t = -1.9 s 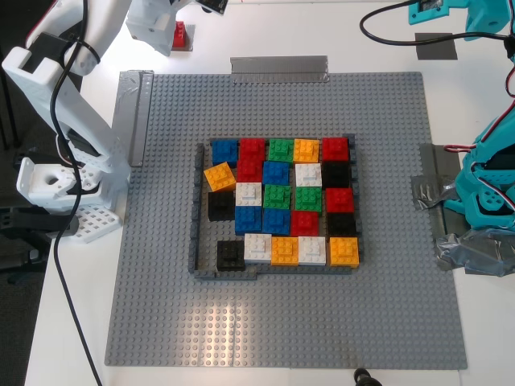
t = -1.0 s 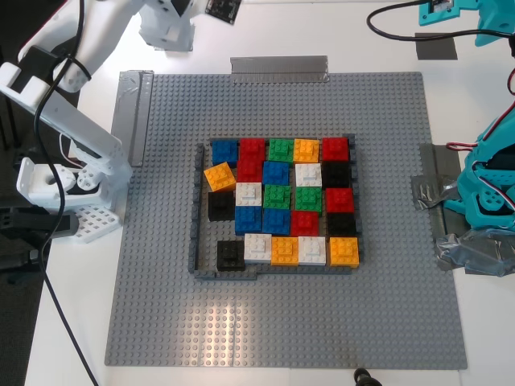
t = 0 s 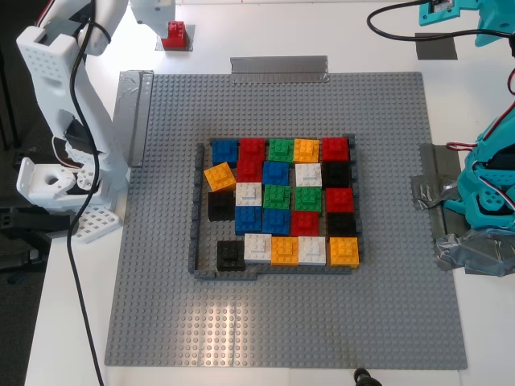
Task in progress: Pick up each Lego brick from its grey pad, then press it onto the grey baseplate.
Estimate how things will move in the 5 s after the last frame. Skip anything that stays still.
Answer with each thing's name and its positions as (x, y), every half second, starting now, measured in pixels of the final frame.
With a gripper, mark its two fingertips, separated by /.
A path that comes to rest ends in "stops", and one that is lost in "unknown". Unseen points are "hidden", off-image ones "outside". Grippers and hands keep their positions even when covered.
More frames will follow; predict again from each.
red Lego brick: (174, 36) (174, 36) (174, 36) (174, 36) (174, 35) (173, 35) (171, 26) (173, 25) (182, 60) (195, 125) (217, 199)
robot's right gripper: (166, 38)/(166, 36) (163, 37)/(166, 17) (172, 33)/(174, 14) (173, 39)/(176, 21) (172, 38)/(175, 21) (172, 37)/(173, 27) (171, 26)/(172, 19) (167, 15)/(169, 8) (176, 58)/(182, 52) (184, 125)/(193, 122) (207, 191)/(216, 191)

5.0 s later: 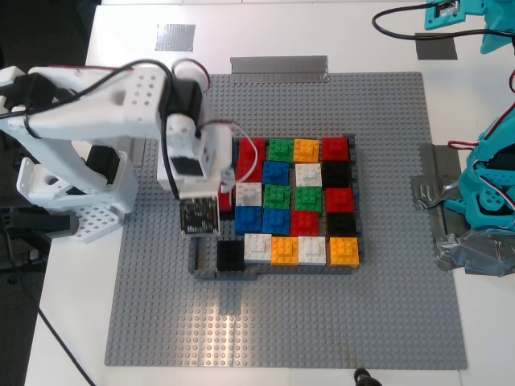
red Lego brick: (217, 199) (216, 220) (216, 227) (221, 230) (225, 230) (225, 227) (225, 222) stops
robot's right gripper: (207, 191)/(216, 191) (205, 215)/(214, 216) (203, 225)/(212, 226) (207, 231)/(216, 231) (215, 233)/(224, 234) (214, 225)/(223, 225) (217, 215)/(226, 215) (214, 217)/(231, 216) (218, 196)/(244, 195) (198, 154)/(199, 154) (201, 155)/(201, 155)

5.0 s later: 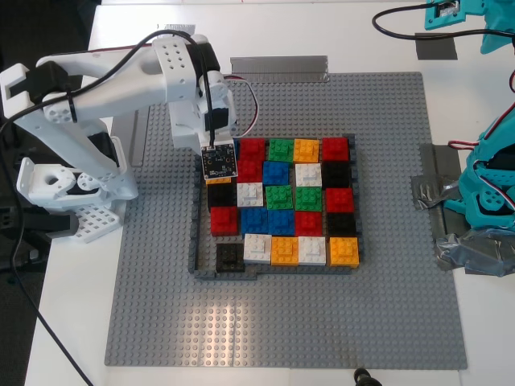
blue Lego brick: (225, 149) hidden hidden hidden hidden hidden (238, 149) stops
red Lego brick: (252, 150) (252, 150) (253, 150) (257, 149) (263, 149) stops
robot's left gripper: (482, 50)/(482, 50) (482, 50)/(482, 50) (482, 50)/(482, 50) (482, 50)/(482, 50) (482, 50)/(482, 50) (482, 50)/(482, 50) (482, 49)/(482, 49) (482, 49)/(482, 49) (488, 59)/(488, 59) stops
robot's right gripper: (201, 155)/(201, 155) (204, 155)/(204, 155) (206, 154)/(207, 154) (217, 157)/(217, 157) (236, 151)/(236, 151) (234, 147)/(234, 147) (215, 153)/(215, 153) (205, 157)/(205, 157) (211, 157)/(211, 157) (216, 157)/(216, 157) (198, 145)/(198, 145)

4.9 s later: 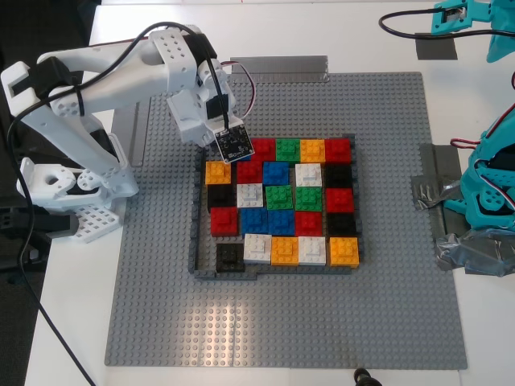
orange Lego brick: (218, 172) (219, 172) (221, 172) (229, 172) (236, 171) stops
red Lego brick: (249, 171) (249, 171) (250, 171) (254, 171) (261, 171) stops
blue Lego brick: (276, 173) (276, 173) (276, 173) (280, 173) (287, 172) stops
black Lego brick: (220, 196) (220, 196) (220, 196) hidden (220, 196) hidden hidden hidden hidden (237, 195) (237, 195)
white Lego brick: (249, 195) (249, 195) (249, 195) (249, 195) (249, 195) (249, 195) (249, 195) (249, 195) (256, 195) (262, 195) (262, 195)
green Lego brick: (278, 197) (278, 197) (278, 197) (278, 197) (278, 197) (278, 197) (278, 197) (278, 197) (284, 197) (289, 197) (289, 197)
robot's left gripper: (488, 59)/(488, 59) (487, 59)/(487, 59) (482, 58)/(482, 58) (481, 58)/(481, 58) (481, 55)/(481, 55) (481, 55)/(481, 55) (481, 55)/(481, 55) (480, 61)/(480, 61) stops
robot's right gripper: (204, 146)/(204, 146) (181, 171)/(181, 171) (197, 174)/(197, 174) (216, 176)/(216, 176) (223, 177)/(223, 177) (211, 167)/(211, 167) (195, 183)/(195, 183) (196, 197)/(196, 197) (211, 201)/(211, 201) (221, 201)/(221, 201) (203, 190)/(203, 190)

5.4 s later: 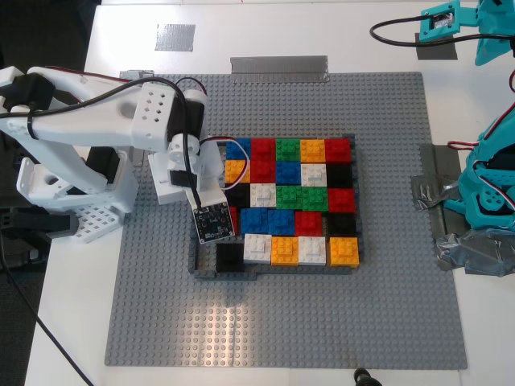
red Lego brick: (224, 221) (226, 221) (231, 221) (237, 220) stops
black Lego brick: (230, 257) (230, 257) (230, 257) (230, 257) (230, 257) (230, 257) (230, 257) (230, 256) (230, 249) stops
robot's right gripper: (187, 198)/(187, 198) (199, 223)/(199, 223) (212, 230)/(212, 230) (223, 224)/(223, 224) (218, 213)/(218, 213) (225, 240)/(225, 240) (216, 270)/(216, 270) (221, 283)/(221, 283) (227, 275)/(227, 275) (236, 257)/(236, 257) (218, 250)/(218, 250)

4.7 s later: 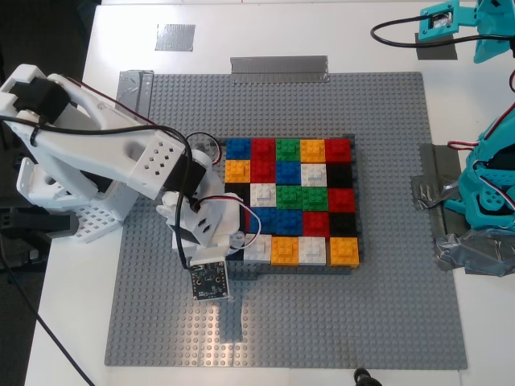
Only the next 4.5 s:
robot's right gripper: (230, 253)/(230, 253) (214, 248)/(214, 248) (220, 247)/(220, 247) (225, 247)/(225, 247) (218, 224)/(218, 224) (226, 158)/(226, 158) (201, 84)/(201, 84) (171, 51)/(171, 51) (187, 44)/(187, 44) (188, 45)/(188, 45)

